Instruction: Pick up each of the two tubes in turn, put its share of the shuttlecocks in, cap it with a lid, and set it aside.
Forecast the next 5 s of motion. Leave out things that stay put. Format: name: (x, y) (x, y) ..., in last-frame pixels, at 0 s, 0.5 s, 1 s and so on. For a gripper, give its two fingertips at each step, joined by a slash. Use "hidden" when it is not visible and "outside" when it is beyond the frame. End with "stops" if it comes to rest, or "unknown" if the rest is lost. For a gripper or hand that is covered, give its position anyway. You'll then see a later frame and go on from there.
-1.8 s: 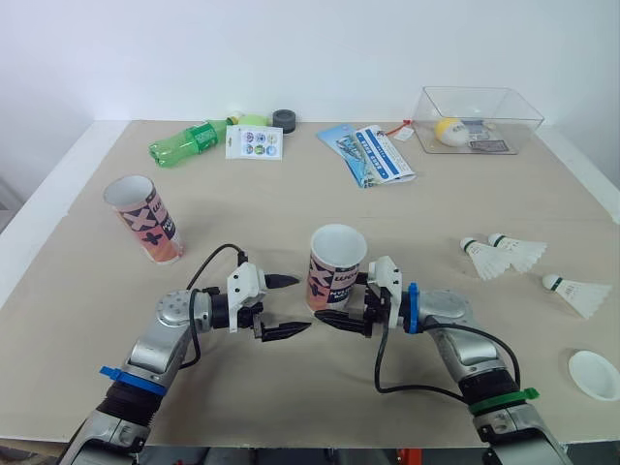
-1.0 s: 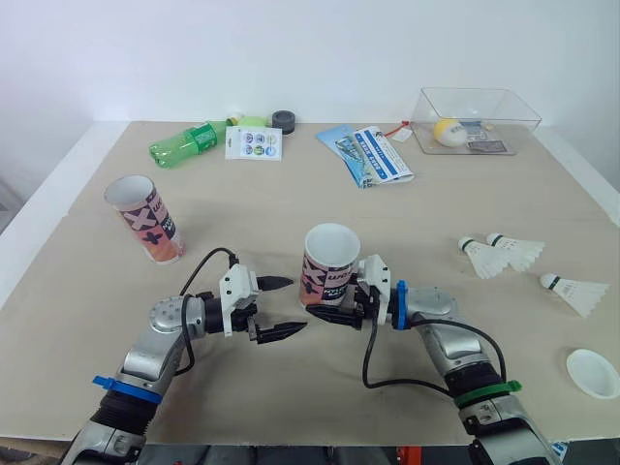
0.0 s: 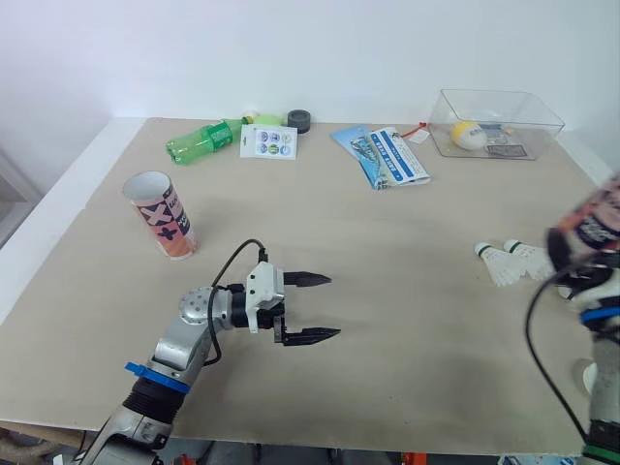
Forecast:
pink shuttlecock tube: (161, 215) (157, 217) (153, 219) (152, 220) (151, 220) (148, 219) (150, 216) (152, 213) stops
white shuttlecock: (500, 264) (495, 261) (490, 258) (489, 258) (489, 258) (487, 257) (490, 259) (493, 260) (490, 258) stops
white shuttlecock: (594, 303) (588, 298) (582, 294) (581, 293) (581, 293) hidden hidden (585, 298) (581, 295) stops
white shuttlecock: (533, 259) (528, 255) (524, 251) (523, 250) (522, 249) (519, 248) (523, 251) (527, 253) (523, 251) stops
white round lid: (610, 387) (606, 381) (602, 376) (601, 375) (599, 374) (596, 373) (599, 377) (601, 380) (597, 376) (594, 373) (593, 372)
left gripper: (331, 280)/(341, 330) (340, 283)/(346, 335) (349, 285)/(351, 339) (355, 287)/(356, 342) (361, 290)/(360, 344) (343, 267)/(351, 316) (279, 249)/(305, 280) (191, 252)/(235, 260) (141, 260)/(192, 254) (141, 245)/(192, 240) (145, 237)/(193, 234)
right gripper: (551, 231)/(577, 217) outside outside outside outside (464, 286)/(500, 255) (394, 290)/(411, 253) (318, 294)/(318, 251) (308, 292)/(310, 249) (306, 287)/(309, 245) (306, 287)/(310, 244)

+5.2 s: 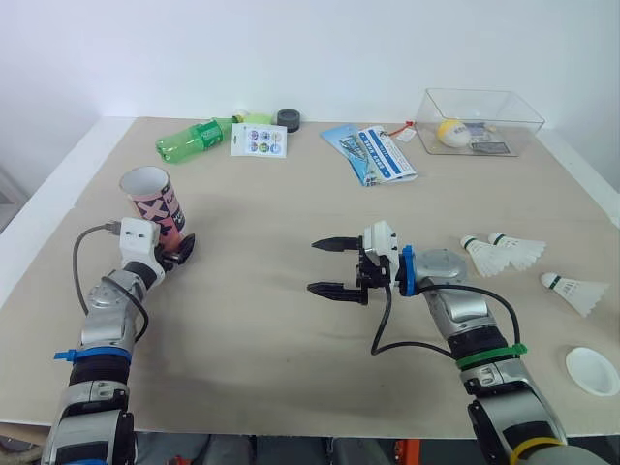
pink shuttlecock tube: (155, 210) (217, 235) (253, 245) (289, 256) (313, 263) (322, 268) (313, 263) (302, 253) (308, 254) (316, 255) (322, 254)
white shuttlecock: (487, 257) (493, 260) (496, 261) (500, 263) (501, 263) (500, 261) (491, 255) (483, 248) (485, 245) (454, 234) (402, 218)
white shuttlecock: (577, 293) (584, 297) (589, 300) (593, 302) (595, 303) (594, 302) (592, 300) (592, 300) (593, 300) (591, 299) (589, 297)
white shuttlecock: (519, 250) (527, 253) (530, 255) (533, 257) (534, 257) (533, 256) stops
left gripper: (147, 235)/(194, 233) (201, 251)/(235, 269) (236, 254)/(256, 281) (271, 258)/(276, 292) (294, 259)/(291, 299) (300, 259)/(297, 298) (293, 258)/(294, 298) (282, 254)/(290, 293) (288, 254)/(296, 293) (294, 255)/(303, 296) (300, 255)/(308, 296)
right gripper: (307, 288)/(311, 245) (314, 269)/(324, 229) (356, 269)/(375, 237) (398, 269)/(426, 245) (433, 267)/(467, 250) (457, 264)/(492, 250) (471, 261)/(497, 251) (470, 257)/(486, 251) (471, 254)/(486, 248) (447, 246)/(460, 238) (406, 234)/(416, 223)

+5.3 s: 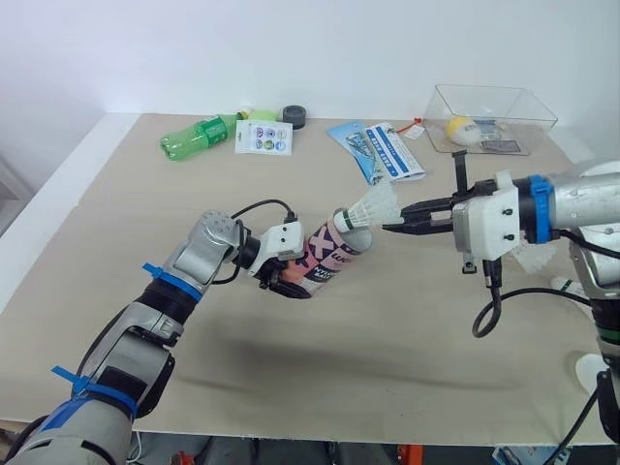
pink shuttlecock tube: (325, 253) (333, 254) (341, 256) (353, 258) (358, 258) (352, 259) (348, 260) (346, 261) (345, 260) (340, 259) (338, 256)
white shuttlecock: (587, 295) (590, 296) (592, 297) (587, 294) (583, 292) (584, 292) (584, 291) (581, 289) (580, 286) (563, 271) (474, 202)
left gripper: (303, 255)/(312, 296) (310, 256)/(318, 298) (317, 257)/(324, 300) (327, 260)/(335, 303) (332, 262)/(339, 306) (327, 264)/(334, 308) (322, 265)/(330, 308) (321, 265)/(328, 309) (320, 265)/(328, 308) (316, 262)/(324, 304) (315, 259)/(325, 301)
right gripper: (382, 227)/(389, 214) (448, 243)/(468, 231) (515, 260)/(547, 247) (571, 298)/(603, 286) (571, 308)/(607, 298) (568, 302)/(611, 293) (569, 300)/(613, 294) (557, 295)/(600, 294) (555, 284)/(567, 281) (547, 273)/(555, 270) (465, 215)/(475, 208)

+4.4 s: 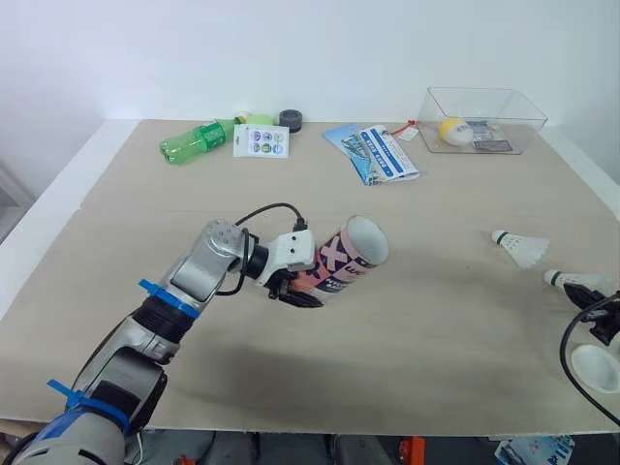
white shuttlecock: (580, 285) (492, 215) (408, 172) (384, 210) hidden hidden hidden hidden hidden hidden hidden
white shuttlecock: (521, 247) (525, 250) (527, 251) (526, 250) (526, 250) (525, 249) (524, 247) (523, 245) (520, 244) (466, 204) (403, 196)
right gripper: (563, 285)/(572, 283) (482, 227)/(491, 220) (405, 193)/(415, 181) (386, 228)/(392, 215) (377, 249)/(371, 204) (409, 252)/(410, 212) (451, 251)/(464, 227) (493, 249)/(518, 243) (501, 246)/(517, 243) (456, 216)/(464, 209) (402, 215)/(409, 203)

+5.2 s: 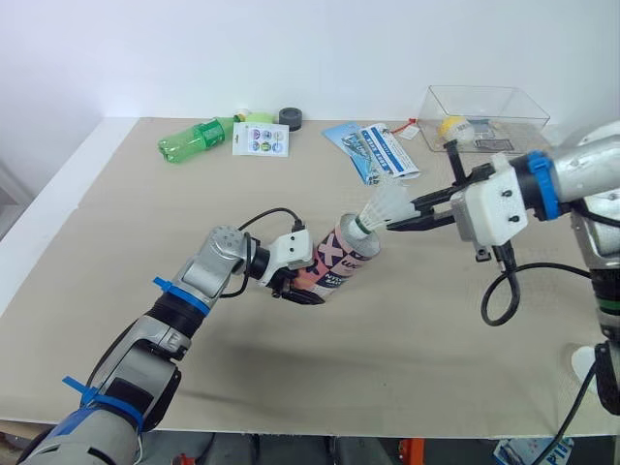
pink shuttlecock tube: (336, 258) (336, 258) (337, 257) (338, 256) (337, 256) (338, 256) (341, 257) (345, 258) (354, 268) stops
white shuttlecock: (384, 208) (358, 239) (352, 242) hidden hidden (350, 245) (350, 243) (350, 241) (359, 252) stops
left gripper: (315, 261)/(325, 302) (314, 260)/(325, 302) (313, 259)/(324, 300) (316, 259)/(326, 299) (315, 258)/(326, 299) (317, 259)/(328, 298) (326, 264)/(342, 297) (335, 269)/(357, 296) (345, 278)/(362, 308) (344, 283)/(358, 315) (342, 283)/(355, 315)
right gripper: (387, 228)/(392, 213) (376, 247)/(363, 210) (380, 225)/(373, 194) (337, 248)/(333, 241) (341, 241)/(338, 235) (352, 234)/(348, 228) (385, 226)/(385, 220) (418, 219)/(421, 213) (492, 300)/(507, 274) (550, 342)/(567, 306) (598, 357)/(615, 316)

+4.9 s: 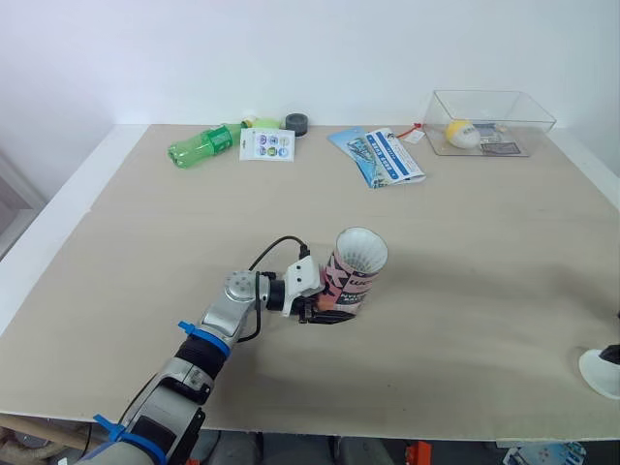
pink shuttlecock tube: (353, 272) (349, 271) (347, 271) (345, 271) (345, 270) (342, 264) (341, 259) (344, 259) stops
white shuttlecock: (359, 257) (356, 256) (354, 255) (352, 254) (352, 253) (348, 247) (346, 240) (349, 241) (352, 241) hidden hidden
white round lid: (604, 374) (600, 368) (596, 364) (592, 364) (587, 361) (531, 329) (460, 288) (415, 259) (371, 230) (367, 230) (363, 231)
left gripper: (343, 283)/(356, 315) (339, 283)/(352, 315) (337, 282)/(351, 314) (336, 281)/(349, 312) (335, 280)/(349, 311) (334, 276)/(348, 306) (334, 271)/(350, 301) (337, 272)/(354, 301) (340, 272)/(358, 300) stops
right gripper: (599, 356)/(617, 315) (598, 363)/(608, 321) (574, 353)/(578, 311) (577, 353)/(577, 316) (575, 346)/(575, 329) (523, 311)/(524, 305) (452, 269)/(453, 263) (401, 243)/(400, 236) (350, 216)/(347, 209) (347, 217)/(344, 211) (345, 218)/(340, 212)

